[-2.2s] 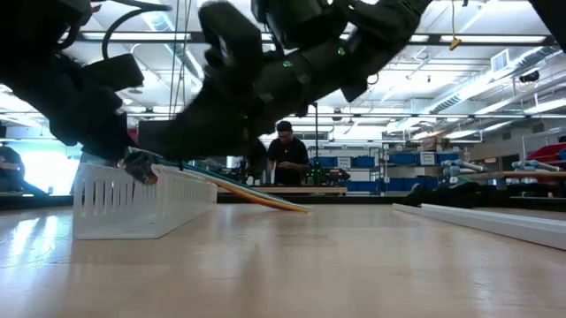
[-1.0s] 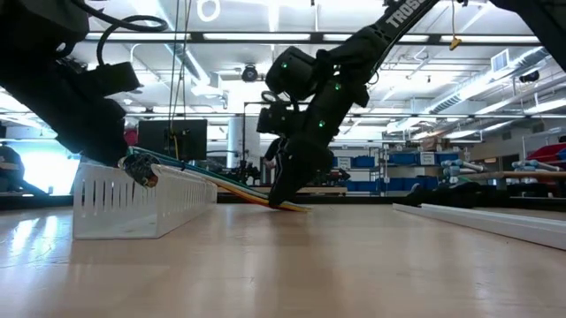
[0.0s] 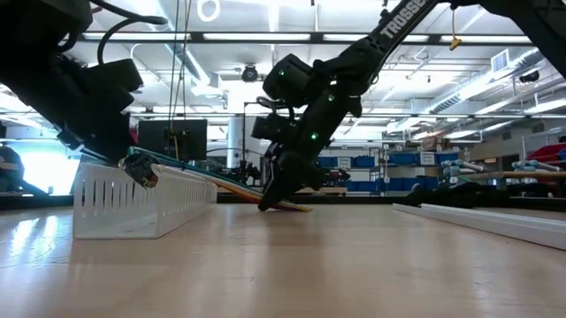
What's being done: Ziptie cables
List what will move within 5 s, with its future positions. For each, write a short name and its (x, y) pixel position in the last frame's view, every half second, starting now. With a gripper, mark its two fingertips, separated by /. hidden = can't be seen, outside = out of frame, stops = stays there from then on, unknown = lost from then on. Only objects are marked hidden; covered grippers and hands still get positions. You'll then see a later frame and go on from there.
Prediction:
white slotted cable tray: (144, 200) (155, 200) (178, 199) (181, 199) (174, 198) (172, 198) (172, 198) (172, 198) (169, 198) (159, 197) (177, 196)
multicolored cable bundle: (211, 180) (217, 173) (226, 168) (229, 170) (226, 182) (225, 185) (225, 185) (225, 185) (225, 184) (221, 182) (234, 182)
metal zip tie: (218, 155) (219, 143) (224, 131) (227, 135) (227, 142) (223, 157) (222, 160) (222, 160) (226, 160) (240, 168) (230, 194)
robot's left gripper: (144, 170)/(150, 171) (144, 170)/(150, 171) (144, 180)/(150, 182) (158, 165)/(166, 166) (166, 162)/(176, 164) (172, 129)/(180, 128) (192, 132)/(201, 128) (151, 157)/(165, 156) (170, 175)/(183, 174) (221, 198)/(231, 197) (281, 184)/(288, 180)
robot's right gripper: (261, 207)/(261, 203) (254, 170)/(254, 170) (259, 147)/(259, 146) (258, 153)/(258, 151) (250, 153)/(249, 148) (287, 180)/(287, 179) (326, 206)/(327, 207) (338, 180)/(338, 180) (338, 185)/(338, 185) (344, 187)/(344, 187) (374, 182)/(374, 182)

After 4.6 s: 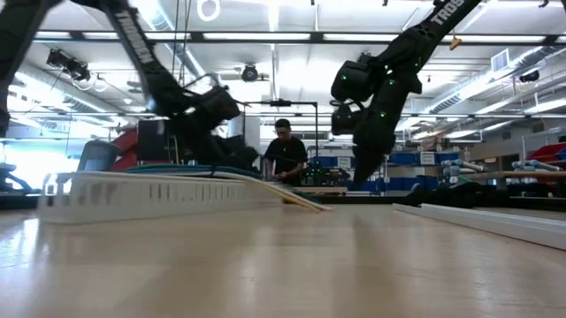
white slotted cable tray: (157, 196) (182, 196) stops
multicolored cable bundle: (221, 181) (237, 182) stops
metal zip tie: (239, 175) (228, 199) (228, 199) (228, 199) (228, 199) (228, 199) (228, 199) (229, 199) (229, 199) (225, 200) (220, 201)
robot's left gripper: (243, 202)/(252, 200) (281, 165)/(287, 161) (225, 116)/(231, 114) (191, 99)/(196, 99) (154, 147)/(159, 149) stops
robot's right gripper: (353, 189)/(353, 189) (375, 175)/(375, 175) (443, 176)/(443, 176) (386, 146)/(386, 146) (307, 175)/(307, 175) (320, 174)/(320, 174) (323, 175)/(328, 172) (313, 184)/(319, 182) (307, 202)/(312, 207) (294, 197)/(302, 203) (296, 214)/(304, 216)

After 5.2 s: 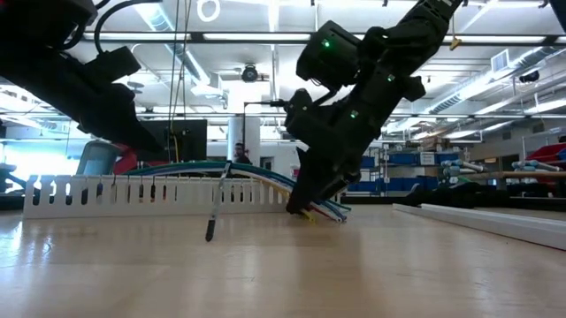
multicolored cable bundle: (233, 183) (251, 177) (254, 174) (256, 179) (256, 189) stops
metal zip tie: (218, 201) (238, 202) (267, 181) (295, 180) (312, 199) stops
robot's left gripper: (156, 146)/(161, 148) (156, 147)/(161, 149) (156, 146)/(161, 148) (158, 145)/(163, 147) (169, 139)/(173, 136) (197, 142)/(203, 140) (199, 169)/(205, 168) (202, 173)/(208, 171) (200, 174)/(206, 172) (197, 156)/(202, 155) (186, 152)/(192, 149)
robot's right gripper: (299, 222)/(306, 223) (321, 178)/(322, 178) (335, 161)/(336, 161) (322, 166)/(323, 166) (310, 155)/(313, 154) (312, 152)/(310, 149) (308, 154)/(305, 151) (297, 176)/(293, 173) (309, 197)/(307, 197) (319, 178)/(319, 178) (344, 143)/(344, 143)

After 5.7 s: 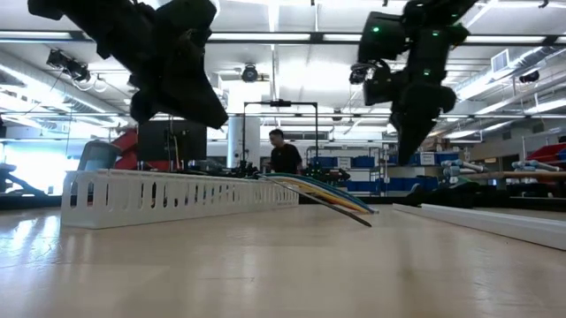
white slotted cable tray: (173, 196) (173, 196) (173, 196) (178, 196) (185, 196) stops
metal zip tie: (315, 199) (315, 199) (315, 199) (305, 201) (279, 205) (252, 206) (226, 206) (217, 206) (219, 206) (232, 206) (258, 204)
robot's left gripper: (221, 126)/(226, 120) (205, 148)/(218, 138) (160, 162)/(172, 158) (140, 193)/(144, 194) (134, 188)/(133, 189) (128, 189)/(127, 190) (122, 193)/(121, 194) stops
robot's right gripper: (400, 164)/(400, 164) (401, 161)/(401, 161) (386, 153)/(386, 153) (379, 149)/(379, 149) (348, 148)/(348, 148) (329, 166)/(329, 166) (315, 179)/(316, 183) (316, 180)/(318, 184) (307, 207)/(312, 211) (358, 216)/(358, 215) (354, 192)/(354, 191)

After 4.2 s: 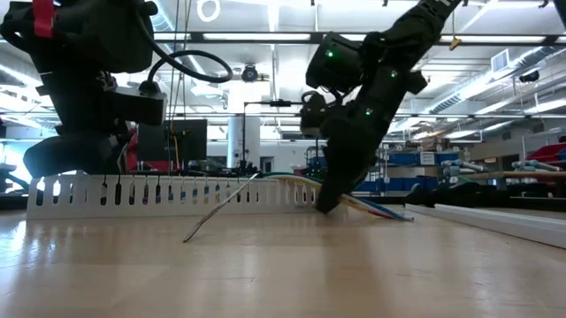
white slotted cable tray: (185, 196) (185, 196) (186, 196) (187, 196) (187, 196) (188, 196) (189, 196) (190, 196) (196, 194) (218, 193) (232, 193)
multicolored cable bundle: (258, 192) (263, 192) (256, 183) (253, 183) (256, 192) (258, 195) (260, 197) (262, 198) (267, 196) (298, 197) (308, 197)
metal zip tie: (219, 207) (241, 205) (271, 203) (313, 200) (323, 198) (317, 185) (299, 168) (304, 159) (315, 168) (329, 171) (339, 165)
white tray cover: (504, 223) (504, 223) (504, 223) (504, 223) (504, 223) (504, 223) (504, 223) (504, 223) (507, 224) (516, 232) (474, 231)
robot's left gripper: (123, 193)/(122, 195) (123, 193)/(122, 195) (125, 194)/(124, 195) (126, 194)/(125, 195) (126, 194)/(125, 195) (128, 194)/(127, 196) (128, 195)/(127, 196) (132, 192)/(131, 194) (138, 185)/(138, 186) (152, 183)/(151, 184) (165, 186)/(164, 187)
robot's right gripper: (328, 215)/(332, 216) (365, 212)/(364, 211) (343, 170)/(343, 170) (346, 178)/(346, 178) (344, 191)/(343, 191) (355, 194)/(351, 192) (345, 166)/(344, 165) (310, 169)/(310, 169) (308, 172)/(308, 172) (305, 165)/(302, 164) (319, 179)/(316, 179)

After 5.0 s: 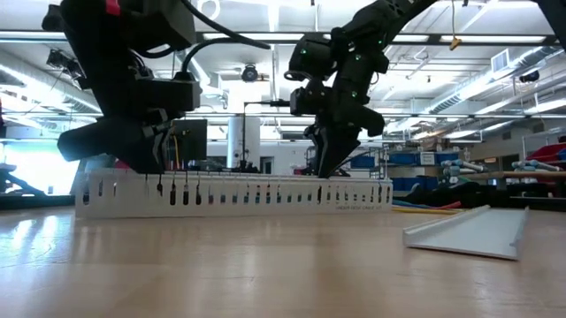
white slotted cable tray: (232, 193) (235, 191) (235, 192) (235, 192) (231, 192) (225, 192) (219, 192) (223, 191) (229, 191) (229, 193) (238, 191)
multicolored cable bundle: (308, 197) (310, 195) (306, 194) (302, 194) (297, 193) (291, 192) (286, 192) (288, 192) (292, 192) (292, 193) (296, 191)
metal zip tie: (339, 165) (339, 155) (332, 154) (325, 153) (320, 152) (316, 151) (312, 151) (320, 145) (334, 139) (321, 144) (290, 139)
robot's left gripper: (165, 186)/(164, 187) (172, 180)/(170, 182) (176, 169)/(172, 178) (191, 136)/(190, 137) (188, 142)/(187, 134) (188, 179)/(188, 174) (189, 201)/(188, 199) (161, 200)/(159, 200) (194, 189)/(194, 189) (185, 194)/(183, 193) (194, 167)/(196, 170)
robot's right gripper: (319, 179)/(316, 179) (324, 189)/(324, 189) (322, 189)/(322, 188) (319, 188)/(319, 188) (316, 187)/(316, 187) (309, 184)/(309, 184) (307, 183)/(307, 183) (309, 184)/(309, 184) stops

